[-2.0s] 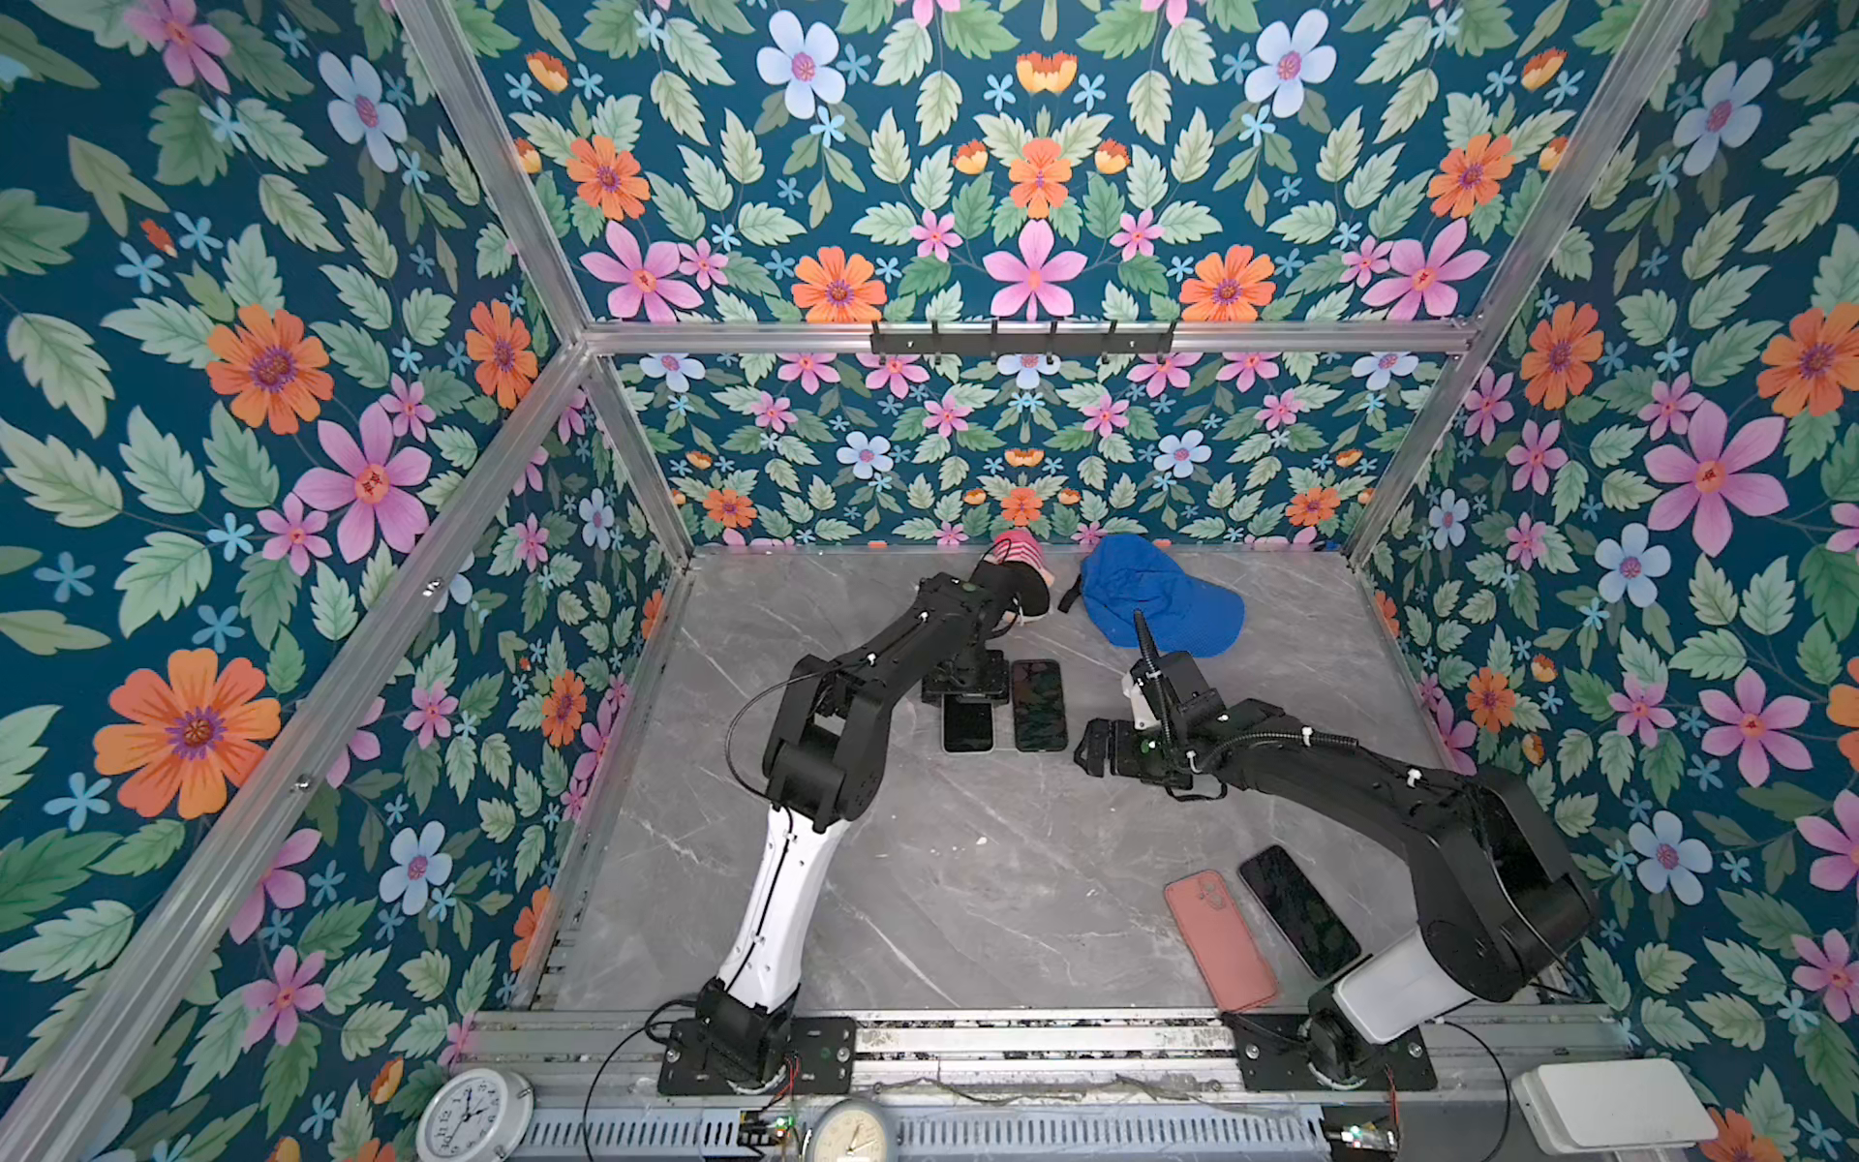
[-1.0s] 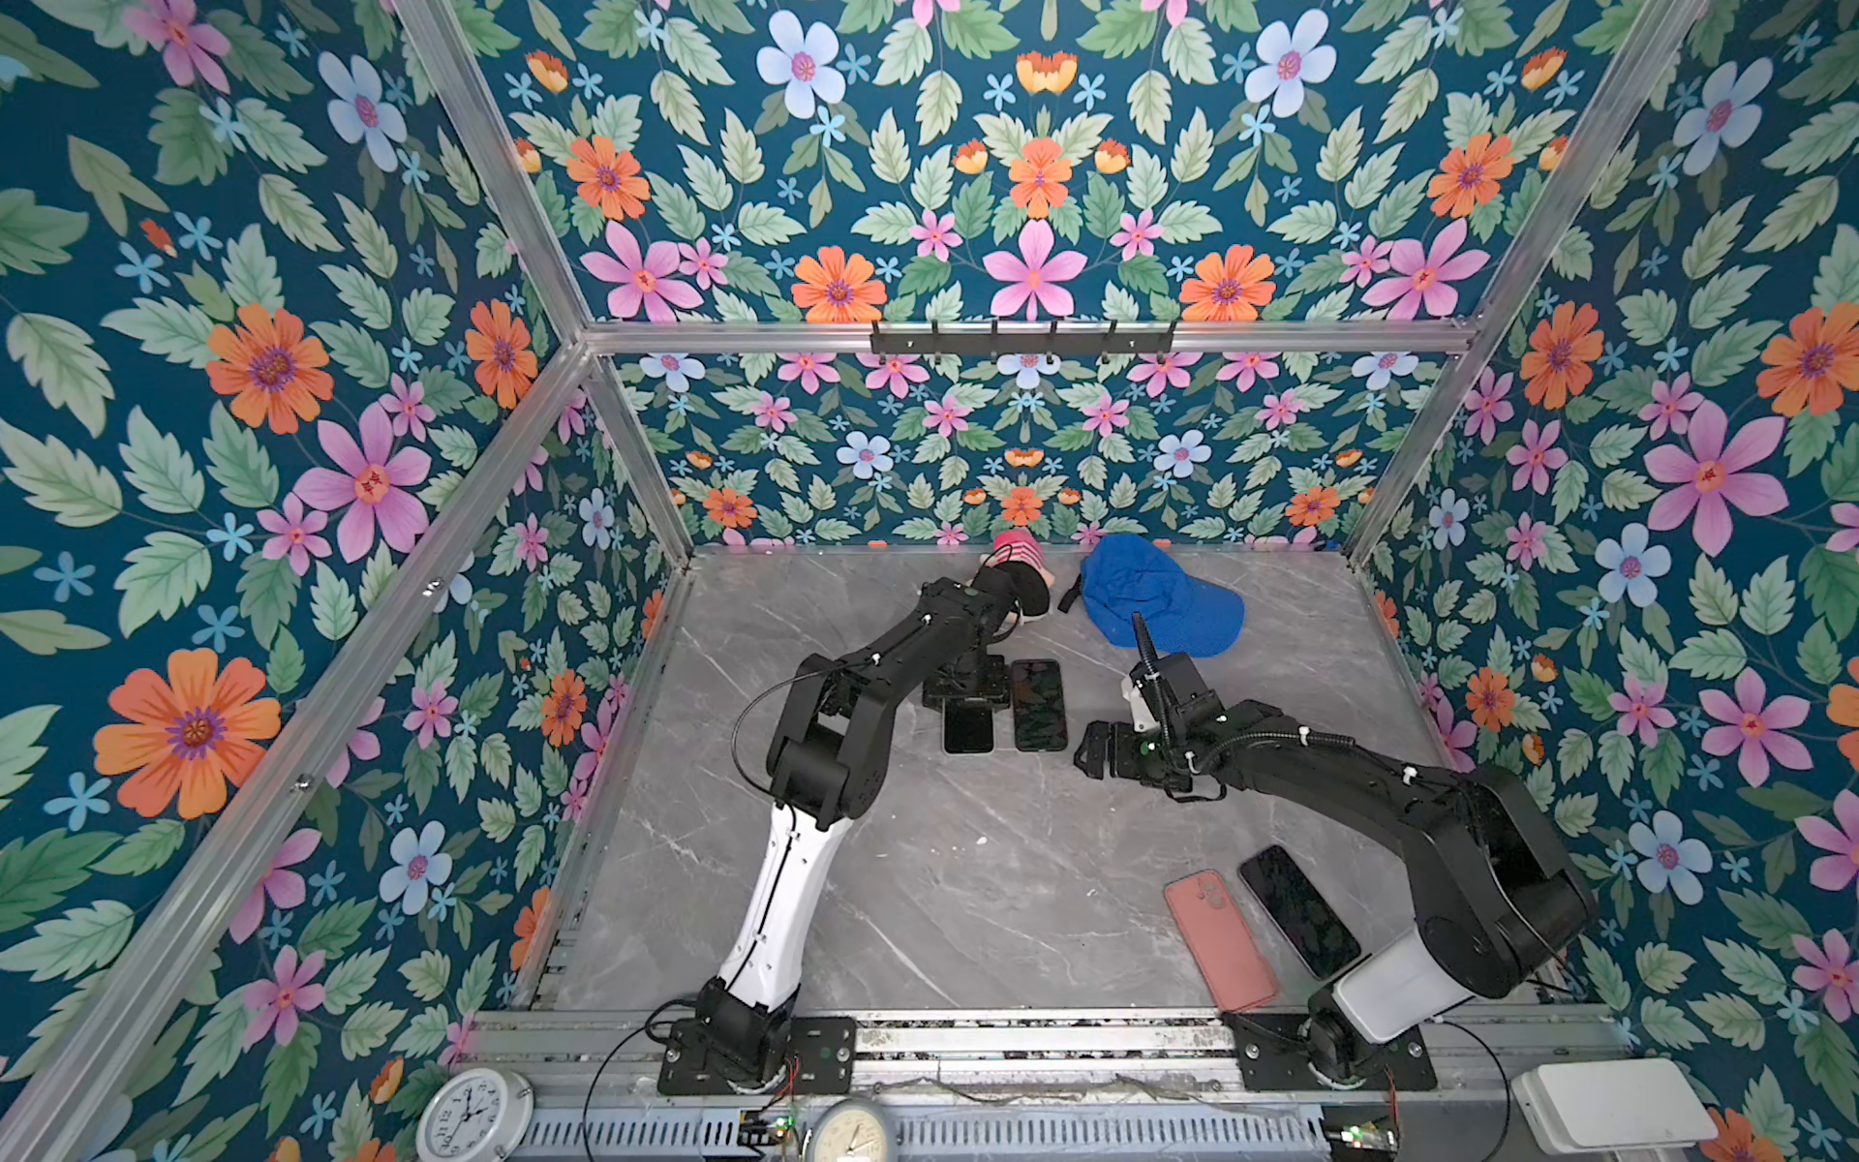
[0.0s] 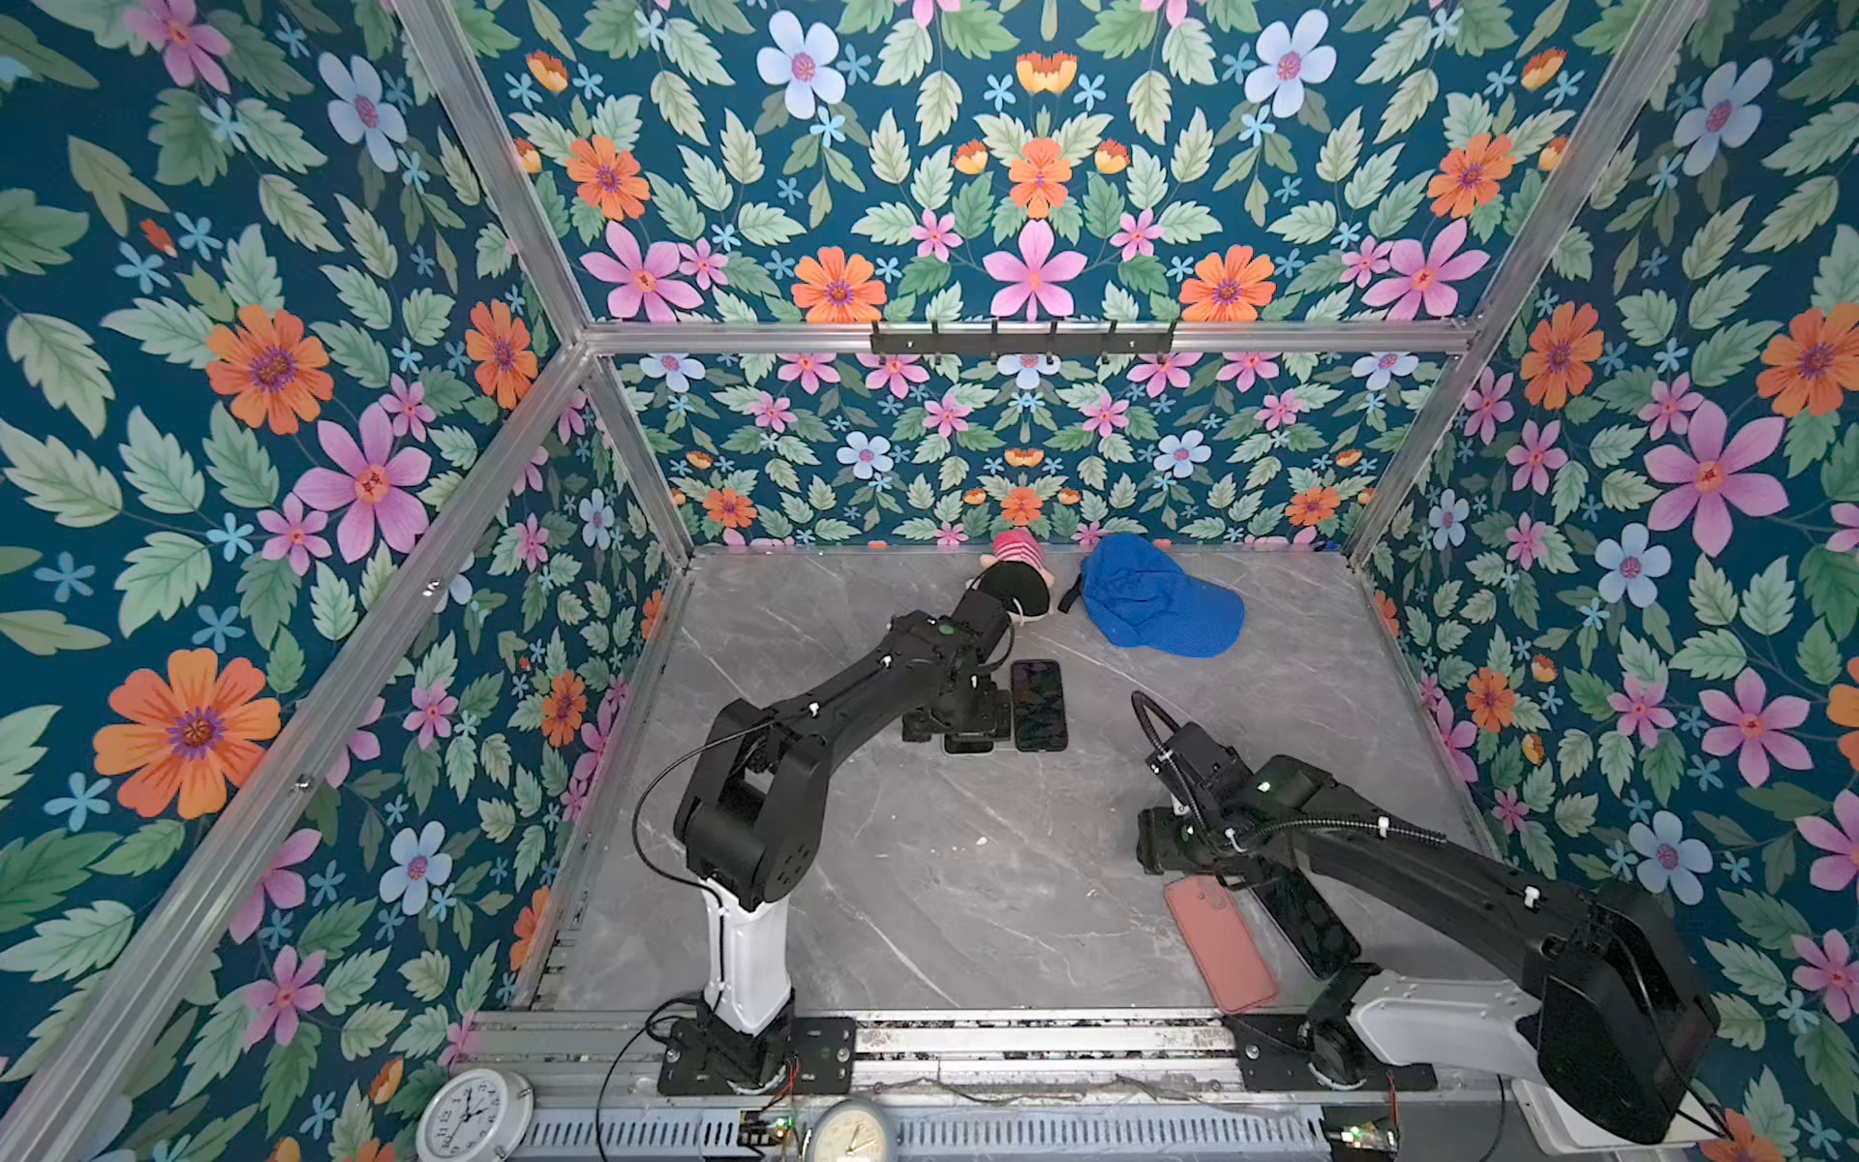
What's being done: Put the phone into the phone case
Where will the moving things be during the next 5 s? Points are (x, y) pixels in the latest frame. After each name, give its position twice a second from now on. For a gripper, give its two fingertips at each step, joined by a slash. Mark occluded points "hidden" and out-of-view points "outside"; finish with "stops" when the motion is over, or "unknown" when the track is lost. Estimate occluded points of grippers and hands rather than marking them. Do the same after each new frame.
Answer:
pink phone case: (1220, 938) (1220, 938) (1220, 938) (1174, 919) (1129, 900) (1083, 880) (1063, 871) stops
robot's left gripper: (933, 735)/(995, 735) (938, 757)/(1001, 755) (943, 756)/(1005, 755) (942, 758)/(1003, 758) (932, 768)/(992, 768) (916, 783)/(976, 782) (917, 781)/(977, 780) (928, 779)/(985, 778) (954, 778)/(1011, 780) stops
robot's right gripper: (1140, 855)/(1190, 857) (1170, 917)/(1206, 921) (1172, 923)/(1185, 924) (1170, 911)/(1171, 912) (1126, 882)/(1127, 882) (1052, 846)/(1053, 847) (1030, 838)/(1045, 841) (1050, 821)/(1102, 824) (1140, 803)/(1217, 809) (1220, 807)/(1292, 847) (1306, 847)/(1355, 918)

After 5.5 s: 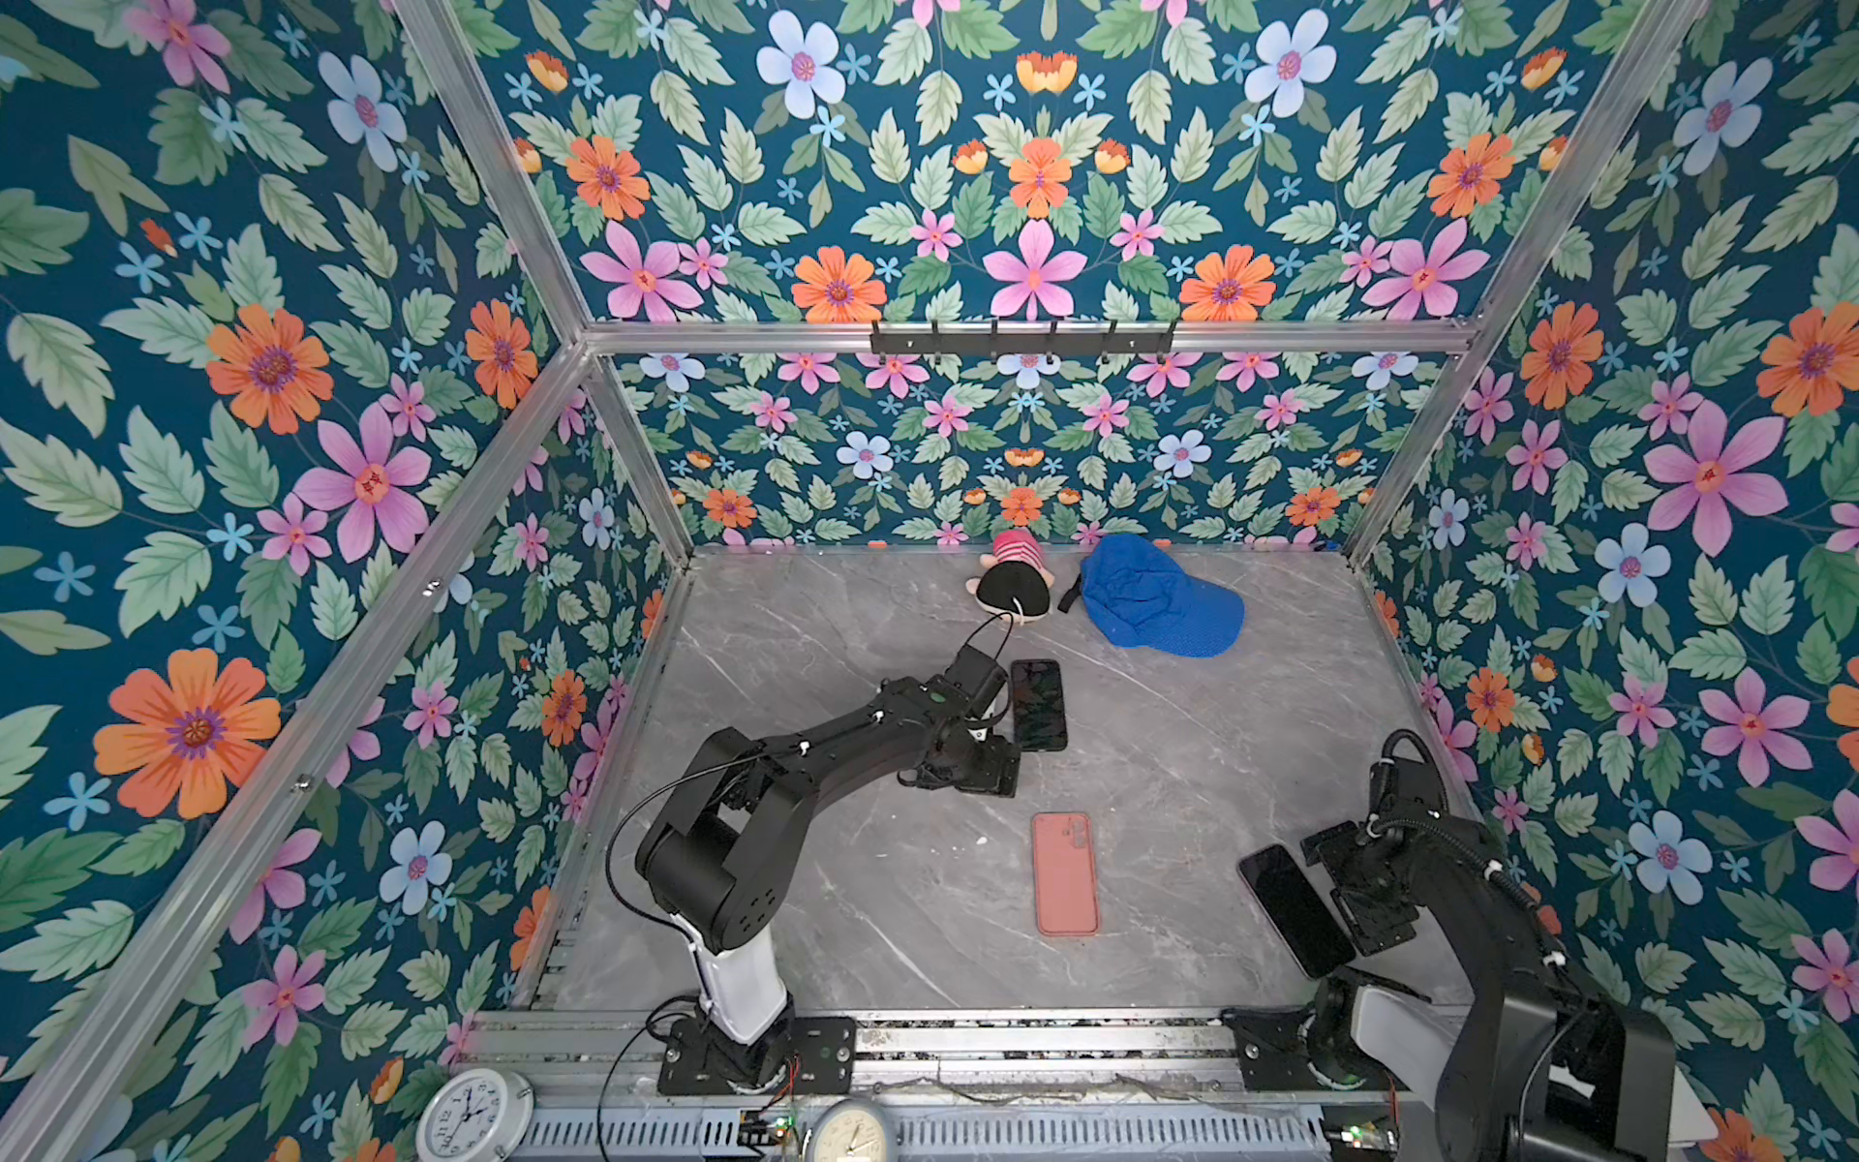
pink phone case: (1063, 871) (1063, 871) (1063, 871) (1063, 871) (1063, 871) (1063, 871) (1063, 871) (1012, 878) (990, 880) stops
black smartphone: (1296, 909) (1271, 904) (1247, 900) (1223, 895) (1223, 895) (1184, 883) (1144, 871) (1099, 869) stops
robot's right gripper: (1308, 867)/(1346, 934) (1268, 861)/(1297, 913) (1213, 849)/(1264, 898) (1187, 875)/(1252, 907) (1191, 889)/(1251, 912) (1172, 883)/(1225, 900) (1117, 871)/(1167, 880) (1067, 869)/(1111, 869) (1059, 885)/(1123, 875) (1055, 890)/(1121, 878) (1070, 891)/(1121, 882)

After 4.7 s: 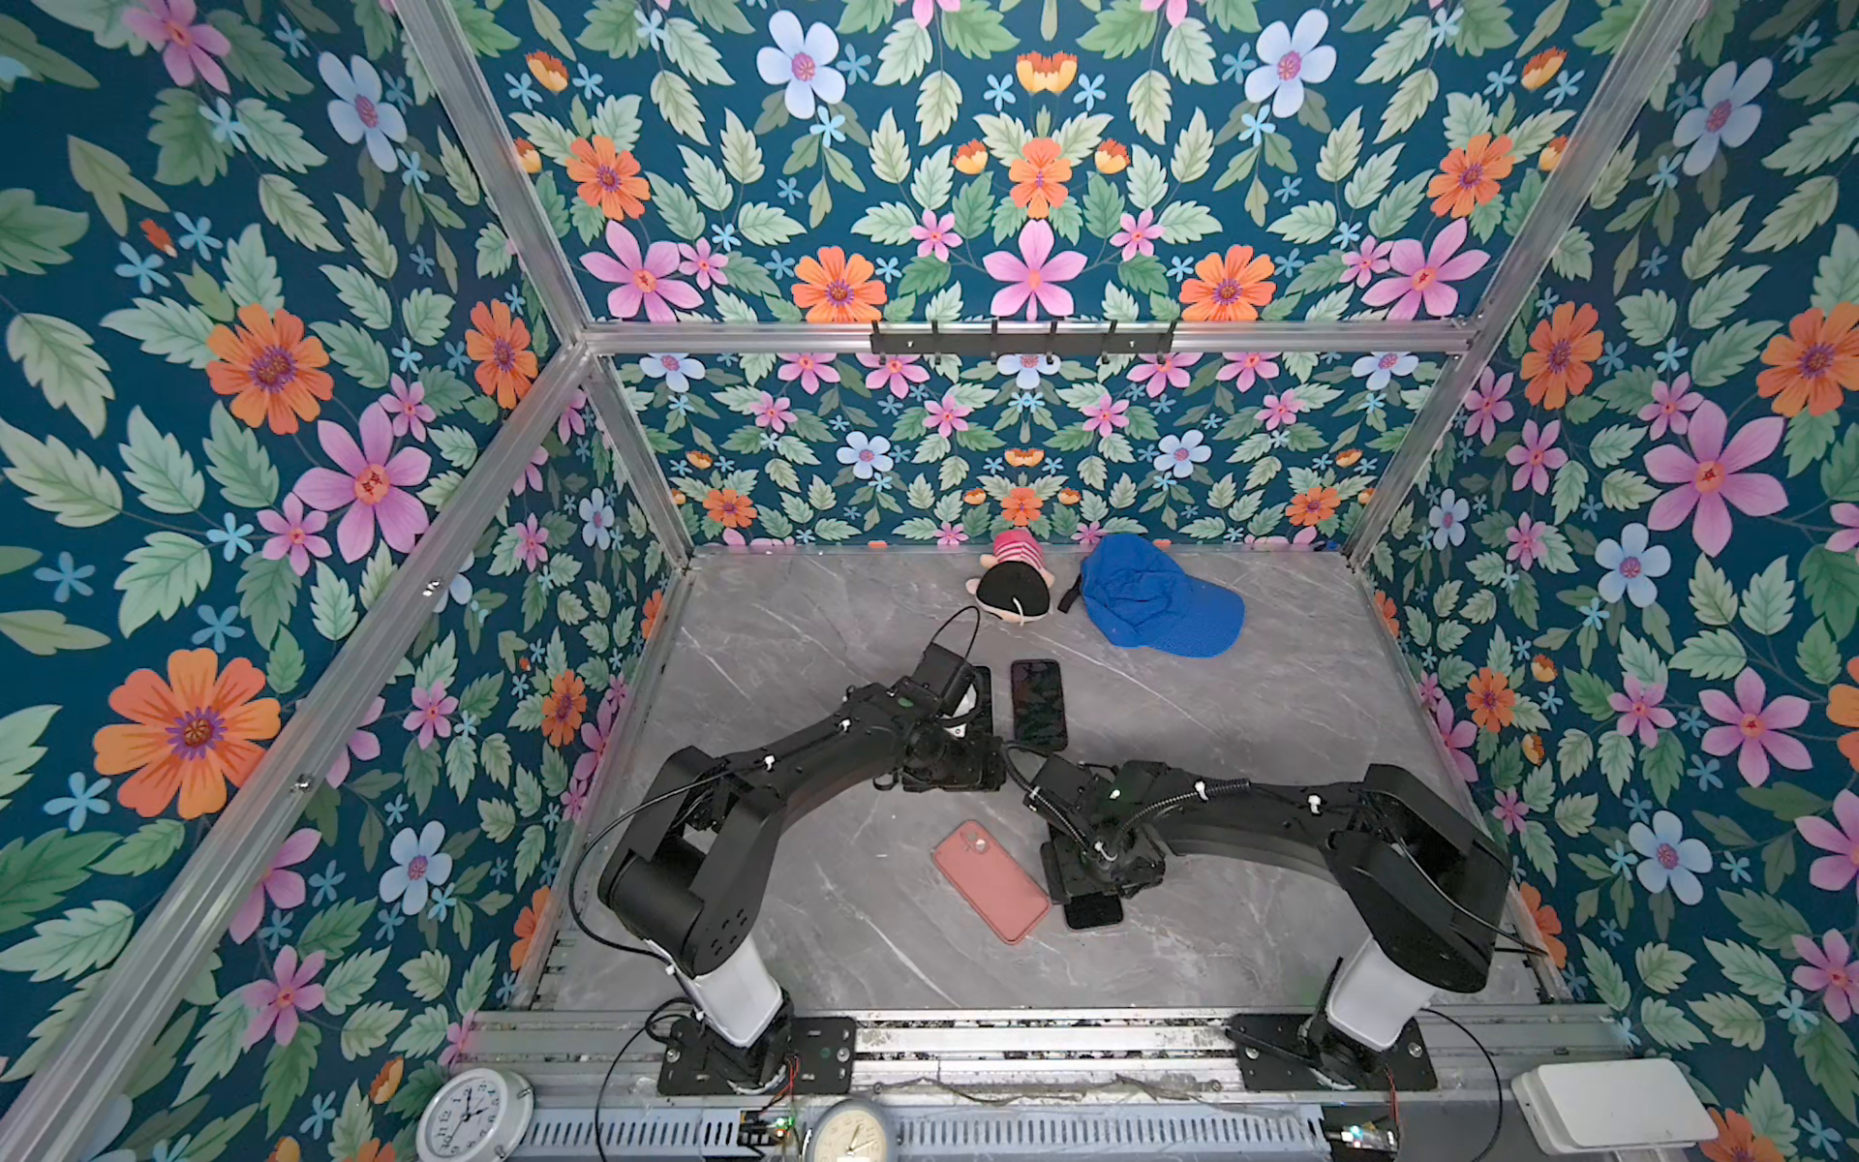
black smartphone: (1083, 869) (1089, 866) (1089, 859) (1089, 855) (1086, 851) (1085, 850) (1083, 848) (1081, 846) (1081, 845) (1082, 835) (1083, 820)
robot's left gripper: (949, 780)/(1003, 779) (954, 786)/(1006, 784) (978, 795)/(1026, 790) (1015, 810)/(1048, 798) (1032, 809)/(1051, 800) (1039, 807)/(1054, 799) stops
robot's right gripper: (1060, 890)/(1121, 879) (1069, 888)/(1121, 878) (1068, 881)/(1117, 868) (1071, 876)/(1118, 863) (1066, 872)/(1112, 860) (1063, 871)/(1109, 860) (1062, 871)/(1108, 859) (1060, 869)/(1106, 857) (1060, 869)/(1106, 857) (1055, 861)/(1110, 847) (1061, 822)/(1117, 810)

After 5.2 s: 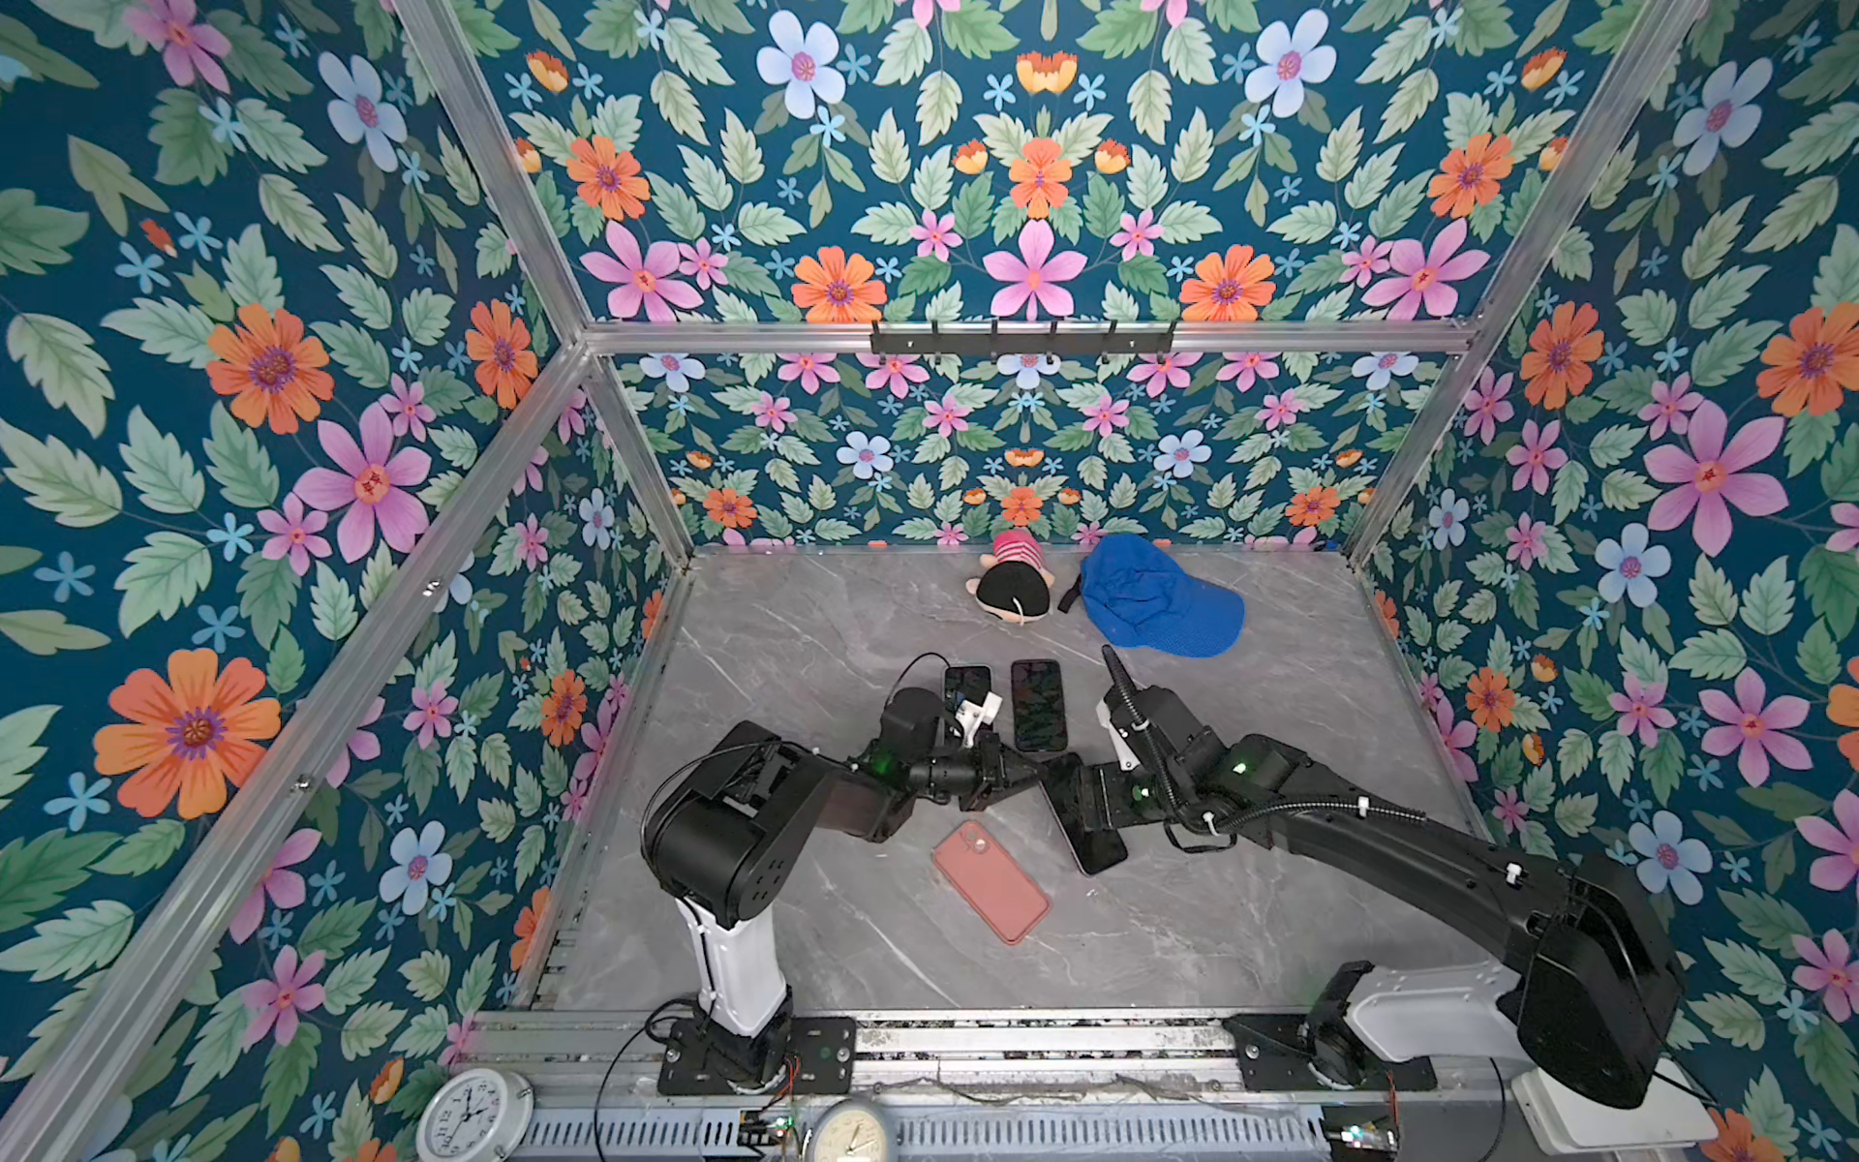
black smartphone: (1083, 813) (1066, 764) (1051, 723) (1051, 718) (1051, 712) (1051, 714) (1053, 713) (1054, 716) (1063, 734) (1079, 757) (1085, 766)
robot's left gripper: (1044, 771)/(1046, 769) (1015, 734)/(1016, 731) (999, 708)/(999, 705) (997, 702)/(997, 699) (998, 698)/(998, 695) (1002, 698)/(1002, 695) (1001, 702)/(1001, 699) (1000, 701)/(999, 698) (993, 734)/(993, 717) (977, 739)/(992, 725) (945, 823)/(975, 821)
robot's right gripper: (1068, 801)/(1124, 793) (1099, 753)/(1139, 772) (1106, 737)/(1123, 770) (1101, 728)/(1109, 754) (1096, 733)/(1098, 744) (1094, 734)/(1097, 747) (1093, 736)/(1096, 745) (1092, 729)/(1092, 732) (1099, 744)/(1100, 746) (1118, 768)/(1119, 771) (1123, 777)/(1124, 780)

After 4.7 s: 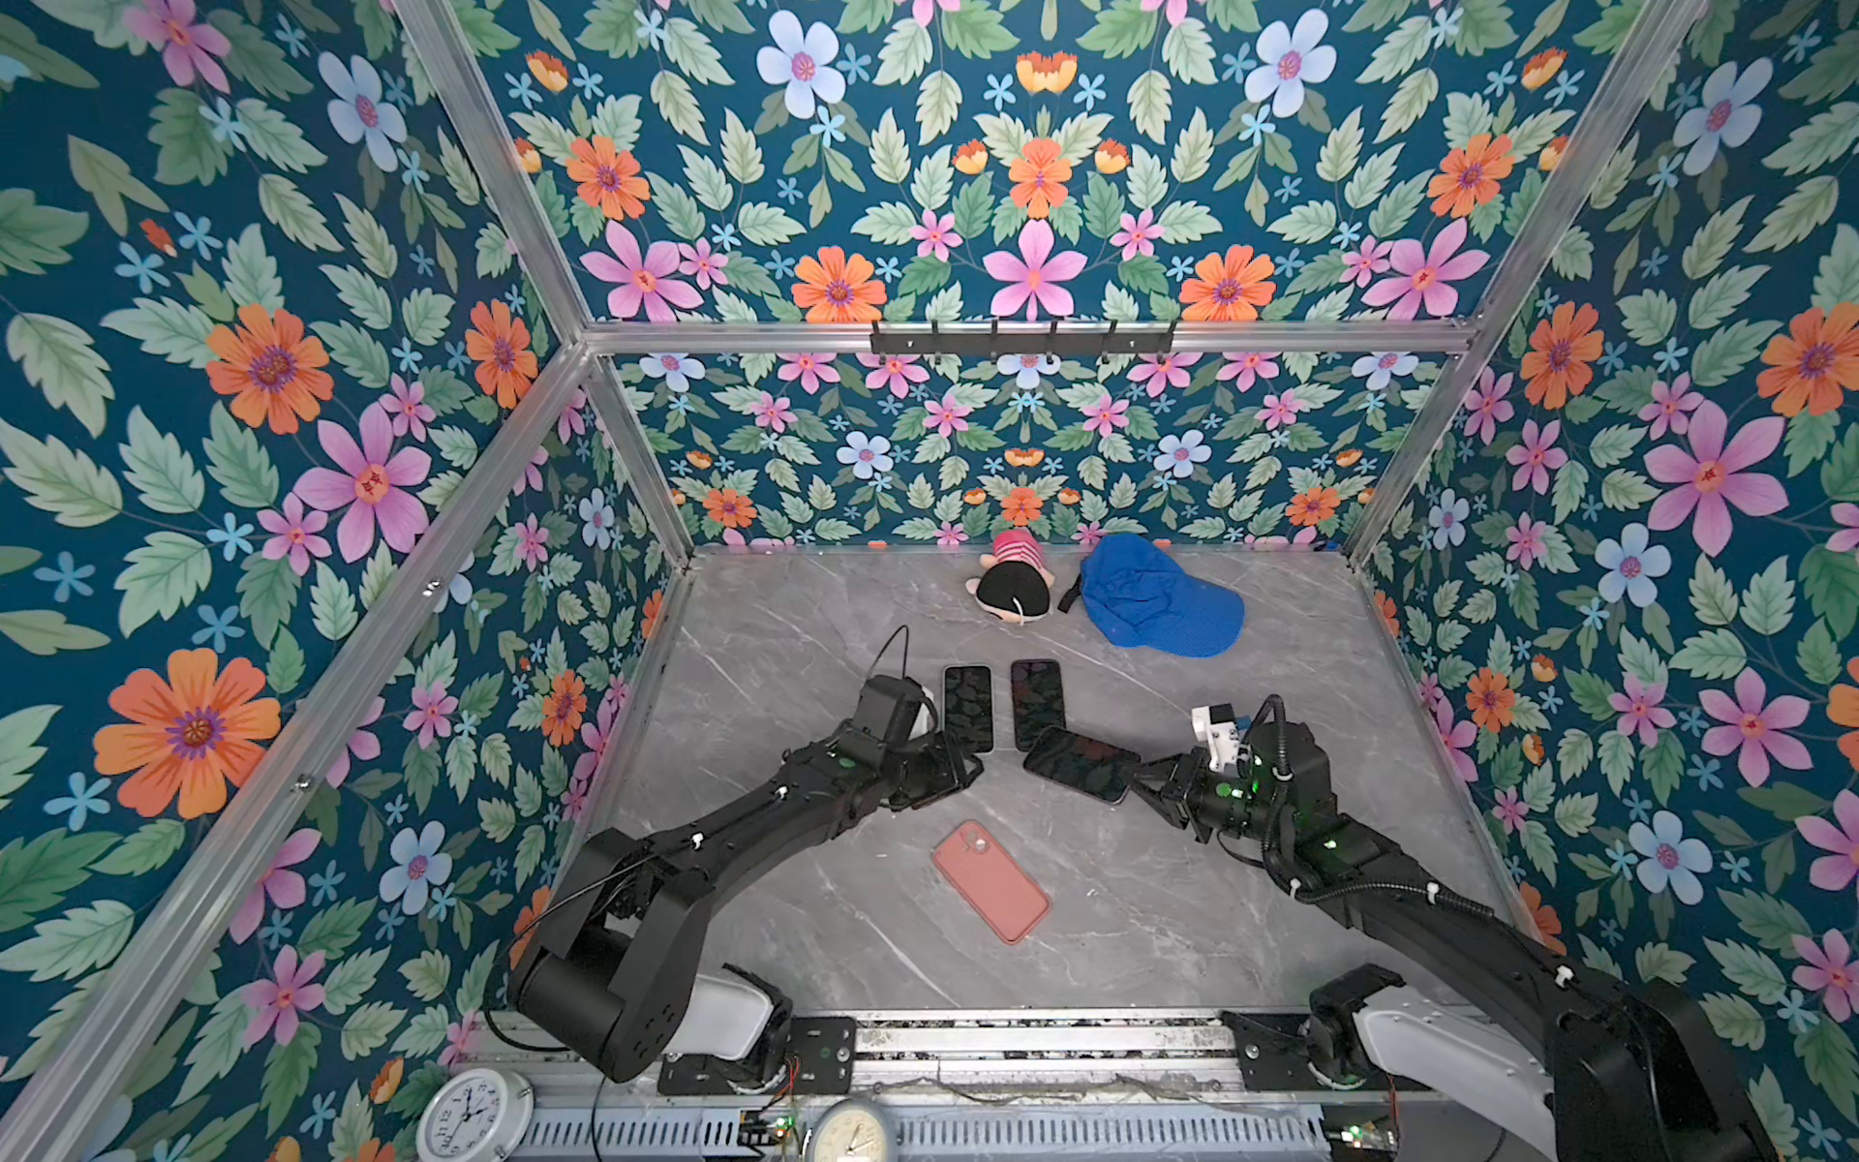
pink phone case: (990, 880) (990, 880) (990, 880) (994, 868) (997, 855) (999, 844) stops
black smartphone: (1083, 764) (1086, 767) (1089, 770) (1084, 776) (1079, 782) (1072, 790) (1054, 804) (1027, 815) (1009, 821) stops
robot's left gripper: (958, 778)/(982, 768) (936, 827)/(967, 828) (942, 833)/(963, 837) (946, 834)/(956, 835) (944, 834)/(952, 834) (935, 833)/(941, 832) (920, 840)/(944, 834) (917, 835)/(946, 819) (924, 835)/(951, 818) stops
robot's right gripper: (1121, 773)/(1122, 775) (1124, 777)/(1126, 780) (1125, 776)/(1127, 778) (1126, 783)/(1128, 785) (1123, 792)/(1124, 794) (1114, 791)/(1116, 793) (1096, 801)/(1098, 803) (1067, 806)/(1069, 807) (1051, 809)/(1052, 811) stops

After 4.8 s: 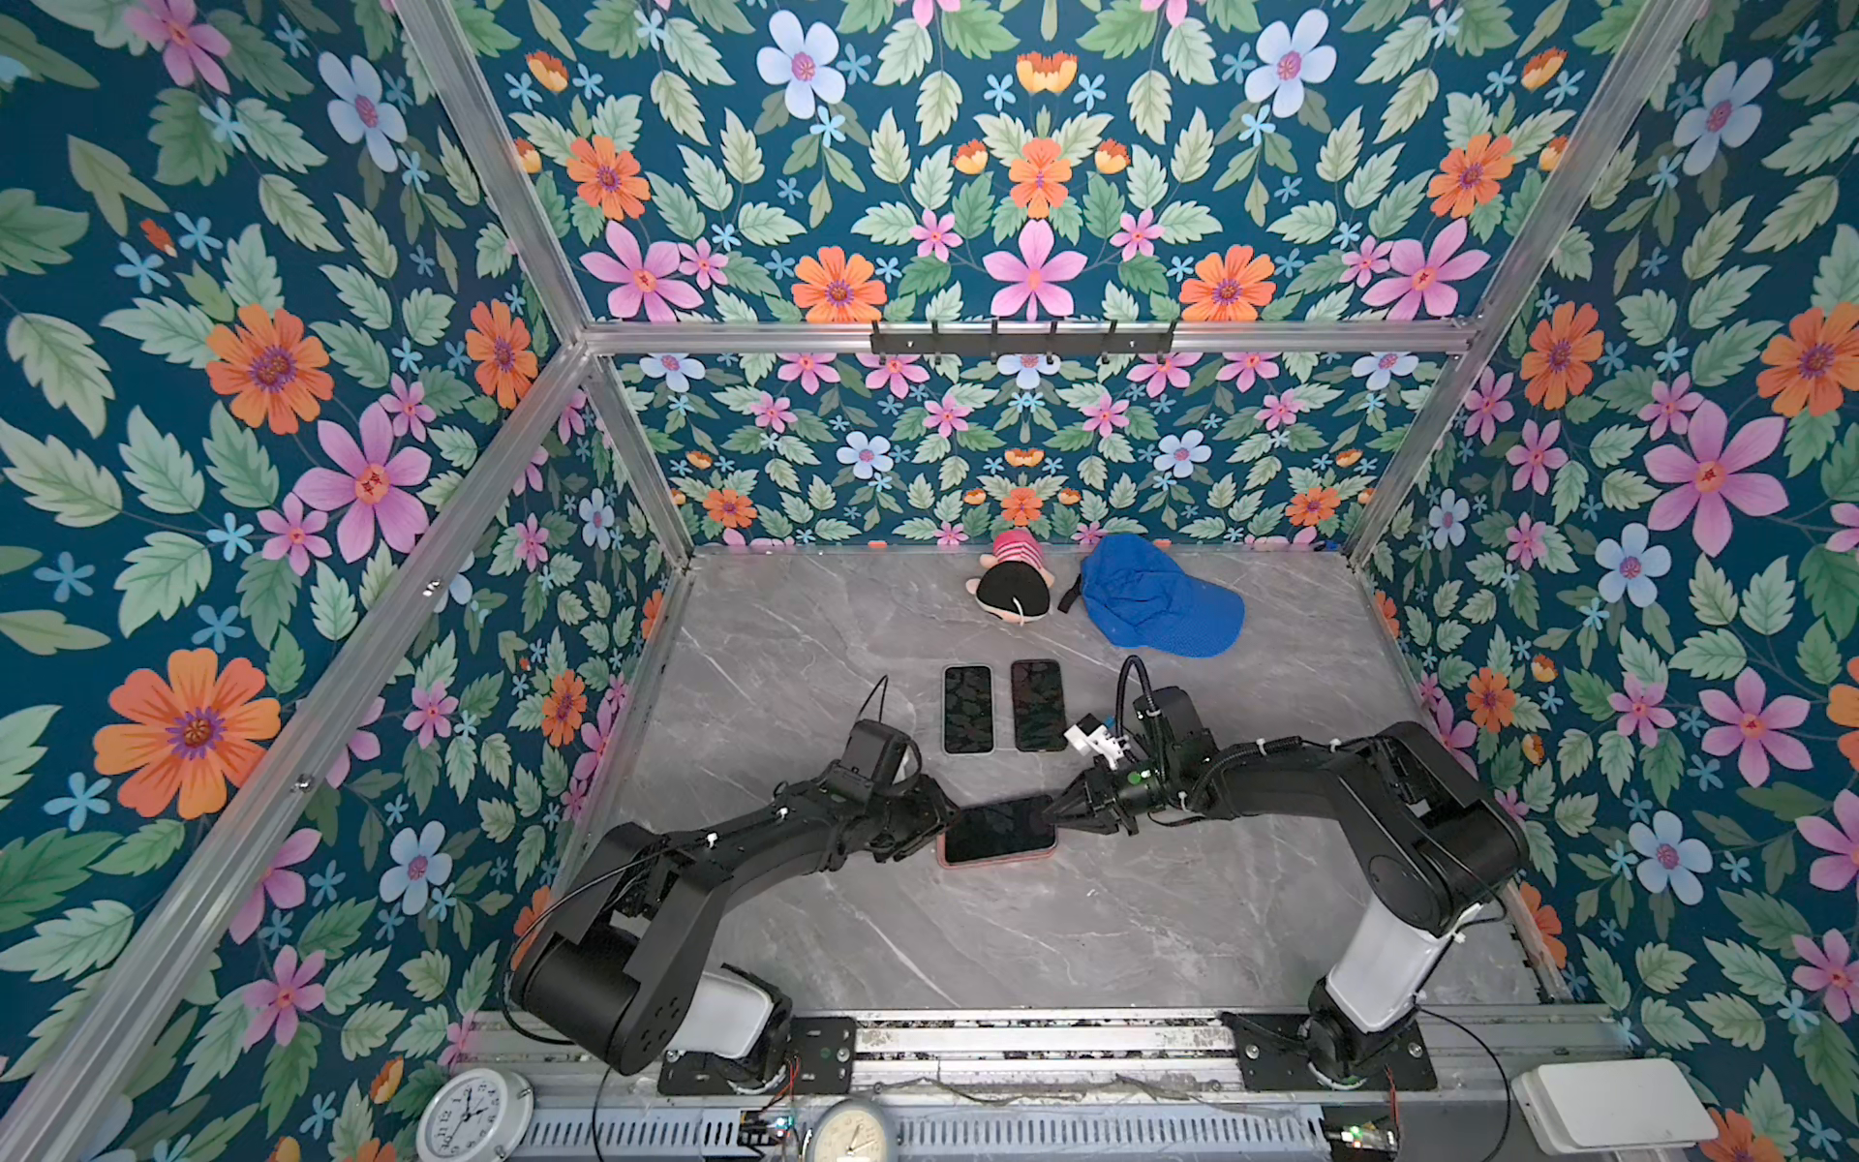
robot's left gripper: (935, 832)/(960, 816) (939, 830)/(963, 814) (939, 831)/(962, 815) (939, 833)/(962, 817) (921, 842)/(947, 827) (907, 848)/(936, 836) (922, 865)/(947, 854) stops
robot's right gripper: (1043, 817)/(1045, 819) (1042, 821)/(1044, 823) (1041, 822)/(1043, 824) (1041, 827)/(1052, 836) (1046, 823)/(1069, 831) (1060, 823)/(1089, 823) (1065, 844)/(1089, 844) (1052, 849)/(1075, 849) stops

